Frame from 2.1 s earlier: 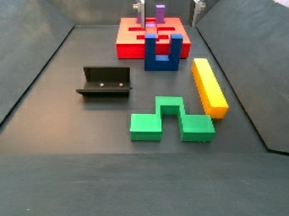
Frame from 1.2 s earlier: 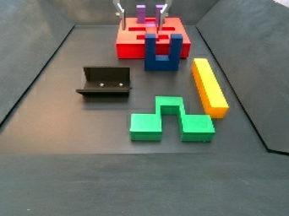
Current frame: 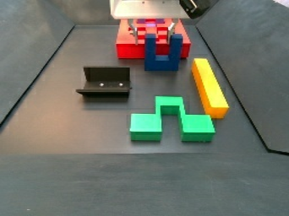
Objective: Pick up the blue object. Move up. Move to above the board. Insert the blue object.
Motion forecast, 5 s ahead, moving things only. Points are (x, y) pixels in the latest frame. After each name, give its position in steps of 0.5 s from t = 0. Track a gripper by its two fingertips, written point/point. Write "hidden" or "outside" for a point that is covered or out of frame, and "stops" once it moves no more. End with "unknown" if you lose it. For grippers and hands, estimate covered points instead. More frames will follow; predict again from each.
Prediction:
blue U-shaped block: (163, 53) (163, 53) (163, 53) (163, 53) (160, 53) (160, 52) (160, 53) (161, 44) hidden hidden hidden
gripper: (137, 42)/(166, 42) (134, 42)/(163, 42) (131, 42)/(160, 43) (130, 42)/(159, 42) (138, 42)/(151, 42) (140, 42)/(153, 42) (141, 42)/(154, 42) (139, 38)/(152, 38) outside outside outside

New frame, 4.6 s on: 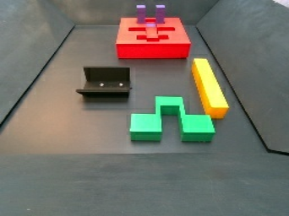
blue U-shaped block: hidden hidden hidden hidden (147, 1) (149, 8) (151, 15) (152, 21) stops
gripper: outside outside outside outside outside (130, 6)/(142, 6) (132, 10)/(145, 9) stops

